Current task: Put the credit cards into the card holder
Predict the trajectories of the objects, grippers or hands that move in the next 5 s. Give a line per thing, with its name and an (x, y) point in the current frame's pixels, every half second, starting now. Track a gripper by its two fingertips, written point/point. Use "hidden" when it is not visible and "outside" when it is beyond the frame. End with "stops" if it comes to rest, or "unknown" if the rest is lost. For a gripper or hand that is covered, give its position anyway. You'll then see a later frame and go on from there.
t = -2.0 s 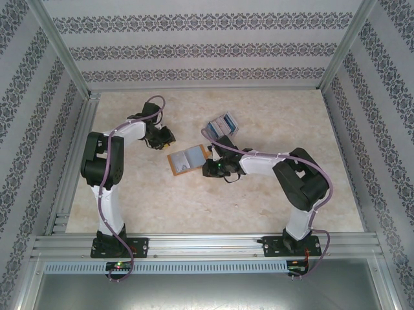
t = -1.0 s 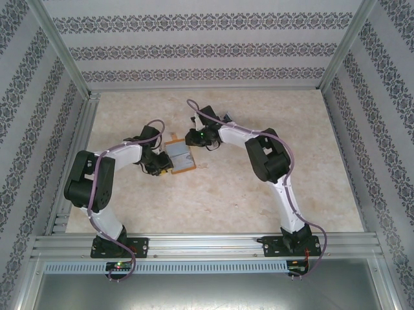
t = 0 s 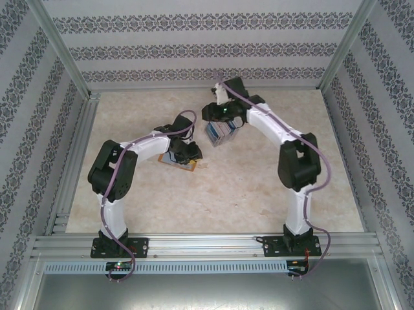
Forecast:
robot's left gripper: (196, 161)/(200, 159) (204, 141)/(208, 140) (209, 131)/(213, 129) (209, 135)/(214, 133) (208, 140)/(213, 138) (210, 140)/(214, 137) (212, 138)/(216, 136) (213, 136)/(217, 134) stops
robot's right gripper: (203, 117)/(209, 117) (235, 105)/(243, 108) (231, 109)/(239, 113) (223, 117)/(231, 121) (220, 123)/(229, 126) (223, 122)/(233, 124) (224, 123)/(233, 124) (225, 123)/(235, 124) (225, 123)/(235, 124) (226, 119)/(235, 120) (230, 119)/(235, 119)

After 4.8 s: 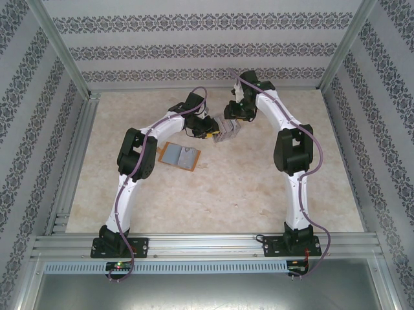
white credit card with black stripe: (231, 123) (235, 121) (239, 116) (243, 112) (239, 113) (226, 116) (213, 111) (203, 109) stops
robot's left gripper: (213, 134)/(217, 132) (213, 134)/(217, 132) (215, 131)/(219, 128) (216, 128)/(220, 126) (209, 121)/(213, 119) (201, 121)/(203, 120) (194, 114)/(197, 111) (194, 112)/(197, 109) (195, 109)/(197, 106) stops
robot's right gripper: (227, 119)/(235, 119) (233, 119)/(236, 119) (240, 112)/(241, 112) (243, 112)/(244, 112) (241, 118)/(242, 118) (229, 121)/(230, 121) (217, 116)/(218, 117) (206, 113)/(207, 114) (203, 110)/(204, 111) (203, 111)/(205, 114) (210, 111)/(212, 115)

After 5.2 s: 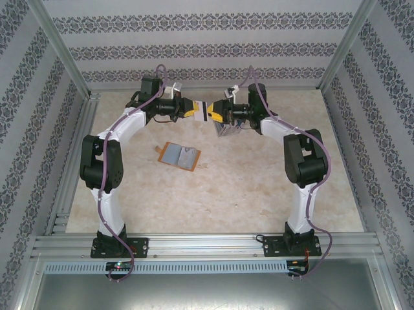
white credit card with black stripe: (201, 111) (201, 113) (200, 118) (196, 134) (193, 143) (188, 148) (185, 155) (184, 157) (184, 159) stops
robot's left gripper: (198, 109)/(198, 109) (198, 109)/(198, 109) (192, 117)/(195, 113) (180, 136)/(184, 132) (173, 145)/(177, 141) (170, 139)/(175, 136) (167, 148)/(169, 147) (162, 158)/(163, 157) (161, 164)/(161, 163) stops
robot's right gripper: (207, 111)/(209, 115) (206, 113)/(206, 115) (206, 120)/(206, 120) (199, 138)/(199, 139) (198, 143)/(198, 143) (193, 149)/(193, 149) (188, 156)/(189, 156) (188, 157)/(188, 157) (188, 160)/(188, 160) stops

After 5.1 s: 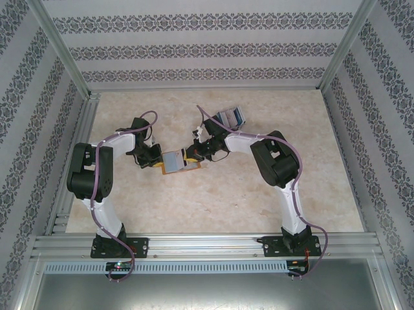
robot's left gripper: (161, 164)/(161, 163) (161, 163)/(161, 163) (161, 163)/(161, 163) (162, 163)/(162, 163) (162, 163)/(162, 163) (162, 163)/(162, 163) (163, 163)/(163, 163) (163, 163)/(163, 163) (162, 163)/(163, 163) (162, 161)/(162, 161) (157, 155)/(157, 155)
robot's right gripper: (185, 159)/(185, 159) (182, 160)/(183, 160) (180, 160)/(181, 161) (180, 160)/(186, 161) (185, 156)/(186, 156) (183, 162)/(184, 162) (180, 164)/(181, 164) (176, 165)/(177, 165) (190, 160)/(192, 160) (205, 166)/(207, 166) (202, 164)/(207, 166)

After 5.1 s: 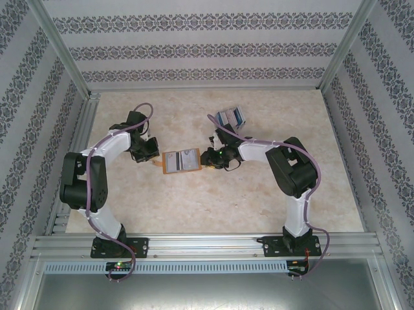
orange card holder: (182, 161) (182, 161) (179, 161) (178, 161) (177, 161) (174, 160) (170, 161) (169, 161) (168, 161) stops
robot's left gripper: (156, 156)/(157, 156) (157, 166)/(157, 166) (158, 168)/(158, 168) (159, 168)/(159, 168) (159, 169)/(159, 168) (159, 168)/(159, 168) (159, 168)/(159, 168) (152, 152)/(153, 151) (165, 136)/(166, 135) (176, 146)/(176, 145) (163, 154)/(163, 154)
robot's right gripper: (202, 164)/(207, 165) (195, 159)/(201, 160) (188, 153)/(194, 155) (193, 153)/(201, 154) (188, 152)/(195, 153) (178, 145)/(184, 147) (165, 152)/(171, 154) (165, 155)/(171, 157) (181, 157)/(185, 158) (176, 178)/(178, 178) (175, 158)/(177, 158)

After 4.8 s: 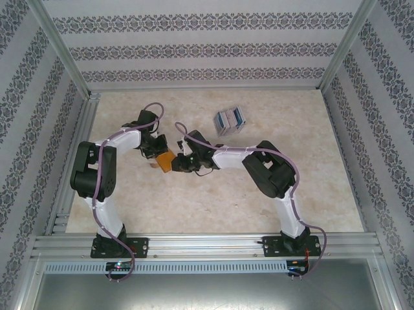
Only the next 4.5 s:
orange card holder: (166, 160) (165, 158) (164, 158) (162, 157) (167, 158) (193, 143) (193, 143) (199, 148) (211, 155) (212, 156)
robot's left gripper: (165, 152)/(166, 152) (164, 156)/(164, 155) (164, 146)/(166, 146) (155, 145)/(156, 145) (155, 157)/(156, 156) (172, 163)/(173, 162) (183, 131)/(185, 131) (189, 146)/(190, 145) (204, 160)/(206, 159) (205, 162)/(207, 160)
robot's right gripper: (172, 168)/(175, 168) (171, 141)/(173, 141) (180, 157)/(183, 158) (151, 178)/(155, 177) (170, 167)/(174, 167) (197, 151)/(202, 151) (212, 145)/(219, 147) (207, 146)/(215, 148) (219, 148)/(228, 149) (222, 147)/(230, 148)

